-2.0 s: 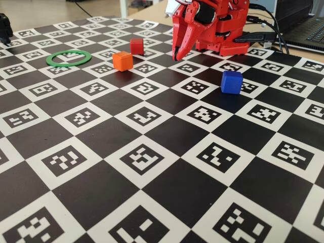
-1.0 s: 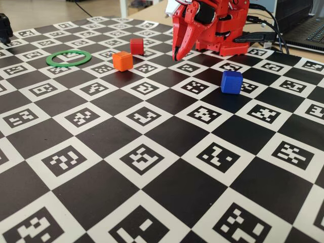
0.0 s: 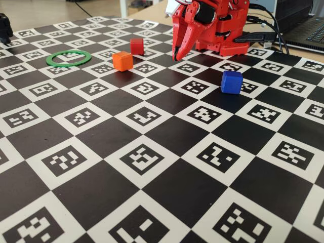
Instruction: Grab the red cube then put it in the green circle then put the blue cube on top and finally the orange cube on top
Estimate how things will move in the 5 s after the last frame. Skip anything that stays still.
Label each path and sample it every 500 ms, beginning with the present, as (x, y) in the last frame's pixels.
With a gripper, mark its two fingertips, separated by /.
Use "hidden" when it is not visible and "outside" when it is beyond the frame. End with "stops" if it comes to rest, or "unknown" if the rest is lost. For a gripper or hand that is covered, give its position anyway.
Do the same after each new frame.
red robot gripper: (178, 60)/(175, 60) (178, 60)/(175, 60) (178, 60)/(175, 60) (178, 60)/(175, 60) (178, 55)/(175, 55) (175, 32)/(173, 31) outside outside (114, 8)/(147, 10) (116, 18)/(149, 19) (119, 33)/(150, 34)

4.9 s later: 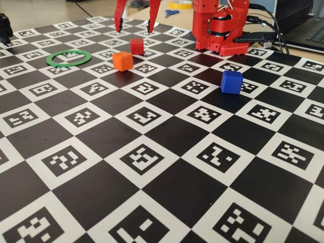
red cube: (137, 47) (137, 47) (137, 47) (137, 47) (137, 47) (136, 47) (132, 39) (111, 14) (87, 2) (78, 11) (72, 26)
red robot gripper: (119, 32)/(150, 33) (120, 42)/(150, 43) (123, 49)/(149, 48) (125, 50)/(147, 49) (127, 50)/(147, 49) (127, 50)/(145, 49) (123, 42)/(141, 42) (101, 18)/(120, 17) (75, 3)/(97, 2) (66, 14)/(87, 12) (61, 30)/(80, 26)

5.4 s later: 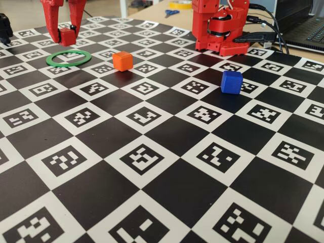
red cube: (67, 37) (66, 43) (68, 49) (69, 51) stops
red robot gripper: (57, 43)/(75, 37) (56, 49)/(74, 43) (58, 55)/(76, 49) (59, 57)/(78, 50) (57, 59)/(79, 52) (47, 61)/(80, 54) (42, 58)/(81, 53) (36, 31)/(79, 32) (32, 10)/(77, 15) outside outside

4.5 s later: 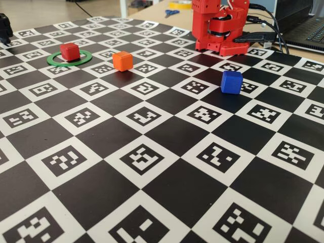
blue cube: (231, 82) (231, 82) (231, 82) (231, 82) (231, 82) (231, 82) (231, 82) (231, 82) (231, 82) (229, 79) (223, 60)
red robot gripper: outside outside outside outside (248, 35)/(242, 33) (244, 62)/(239, 54) (241, 86)/(235, 73) (237, 95)/(233, 80) (235, 94)/(232, 82) (231, 90)/(229, 80) (223, 72)/(223, 62)

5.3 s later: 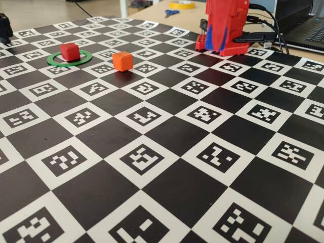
blue cube: (216, 38) (157, 0) (104, 0) (72, 7) (65, 23) (66, 31) (67, 33) (69, 36) stops
red robot gripper: (217, 50)/(216, 42) outside (71, 3)/(92, 0) (61, 12)/(81, 9) (55, 30)/(74, 25) (56, 38)/(74, 33) (57, 40)/(75, 34) (59, 44)/(77, 37) (60, 45)/(78, 39) (60, 45)/(78, 39) (48, 43)/(76, 37)

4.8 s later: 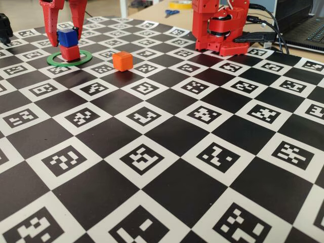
red robot gripper: (55, 46)/(78, 39) (37, 37)/(74, 33) (42, 42)/(78, 37) (41, 15)/(80, 16) outside outside outside (102, 31)/(136, 23) (105, 50)/(139, 40) (105, 59)/(139, 50) (104, 65)/(136, 57)

